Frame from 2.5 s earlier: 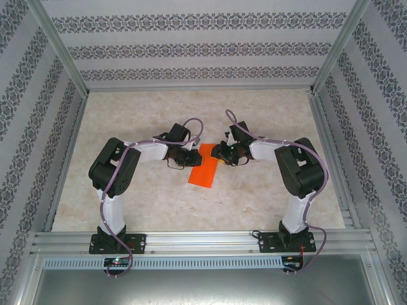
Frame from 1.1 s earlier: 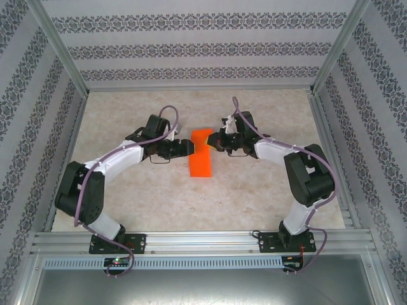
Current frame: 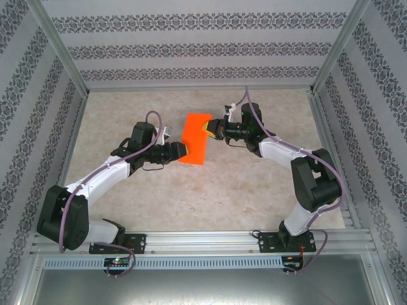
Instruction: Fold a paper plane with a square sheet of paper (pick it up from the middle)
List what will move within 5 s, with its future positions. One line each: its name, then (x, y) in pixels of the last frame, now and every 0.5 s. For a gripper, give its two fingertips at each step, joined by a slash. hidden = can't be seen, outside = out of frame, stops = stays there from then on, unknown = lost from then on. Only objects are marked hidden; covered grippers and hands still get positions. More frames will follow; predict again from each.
orange folded paper: (195, 139) (196, 138) (197, 149) (203, 157) (206, 158) stops
robot's left gripper: (182, 155)/(188, 152) (183, 155)/(184, 155) (186, 165)/(186, 165) (195, 170)/(195, 170) (198, 170)/(199, 169) (203, 166)/(203, 165) (208, 162)/(209, 161) (208, 164)/(209, 164) stops
robot's right gripper: (203, 128)/(203, 128) (204, 128)/(204, 128) (202, 139)/(202, 139) (209, 147)/(209, 148) (213, 150)/(214, 151) (214, 152)/(215, 152) (214, 152)/(215, 153) (214, 152)/(216, 153) (220, 145)/(225, 147) (217, 150)/(218, 151) (216, 153)/(217, 153)

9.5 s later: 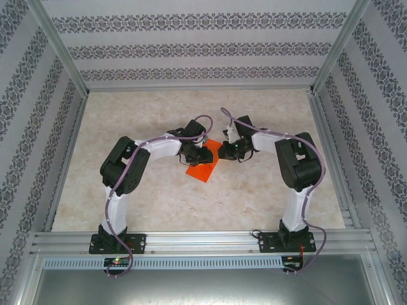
robot's left gripper: (205, 164)/(211, 163) (206, 163)/(215, 161) (207, 162)/(217, 160) (207, 162)/(217, 159) (207, 161)/(217, 158) (202, 156)/(212, 153) (202, 151)/(210, 149) (205, 160)/(207, 160) stops
robot's right gripper: (219, 157)/(220, 157) (223, 158)/(224, 158) (210, 171)/(210, 171) (208, 175)/(208, 175) (210, 177)/(210, 177) (210, 177)/(210, 177) (210, 177)/(210, 177) (210, 177)/(210, 177) (211, 177)/(211, 177) (212, 162)/(212, 162) (209, 159)/(209, 159)

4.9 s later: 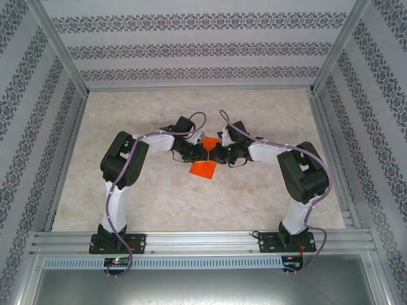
robot's right gripper: (209, 159)/(209, 159) (212, 159)/(212, 159) (215, 157)/(215, 157) (213, 158)/(213, 158) (209, 157)/(210, 157) (211, 163)/(211, 163) (214, 161)/(214, 161) (209, 166)/(209, 166) (209, 171)/(209, 171) (211, 175)/(211, 175) (213, 177)/(213, 177)

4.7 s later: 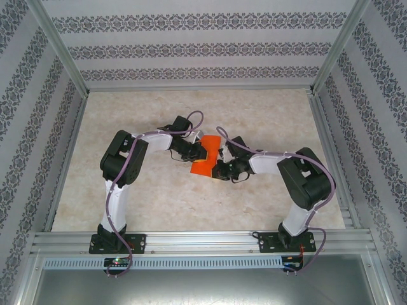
robot's left gripper: (205, 160)/(207, 160) (205, 160)/(207, 160) (205, 160)/(207, 160) (205, 160)/(207, 160) (205, 160)/(207, 159) (205, 160)/(207, 159) (205, 160)/(207, 159) (204, 159)/(207, 158) (200, 156)/(203, 155) (197, 152)/(200, 151) (204, 152)/(207, 151)
robot's right gripper: (212, 177)/(212, 177) (213, 169)/(213, 169) (209, 159)/(209, 159) (216, 156)/(216, 156) (219, 155)/(219, 155) (208, 165)/(208, 165) (209, 169)/(209, 169) (210, 171)/(210, 171) (211, 173)/(211, 173) stops

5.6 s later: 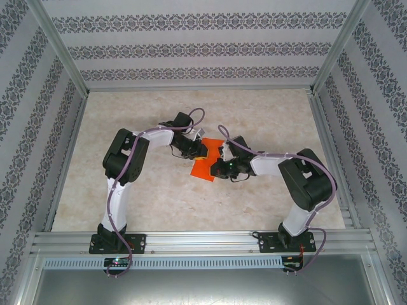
orange folded paper: (207, 159) (207, 159) (207, 159) (207, 159) (207, 159) (207, 159) (207, 159) (207, 159) (206, 158) (205, 156) (205, 149)
robot's left gripper: (205, 159)/(207, 158) (204, 158)/(207, 158) (204, 158)/(207, 158) (204, 159)/(207, 158) (204, 159)/(207, 158) (204, 159)/(207, 158) (205, 158)/(208, 157) (205, 155)/(210, 154) (199, 147)/(208, 146) (189, 157)/(199, 153) (191, 145)/(198, 137)
robot's right gripper: (210, 174)/(210, 174) (210, 177)/(210, 177) (209, 180)/(209, 180) (213, 176)/(213, 176) (211, 163)/(212, 163) (217, 161)/(218, 161) (217, 158)/(220, 159) (213, 158)/(217, 160) (208, 162)/(211, 164) (206, 160)/(206, 160) (205, 150)/(205, 150)

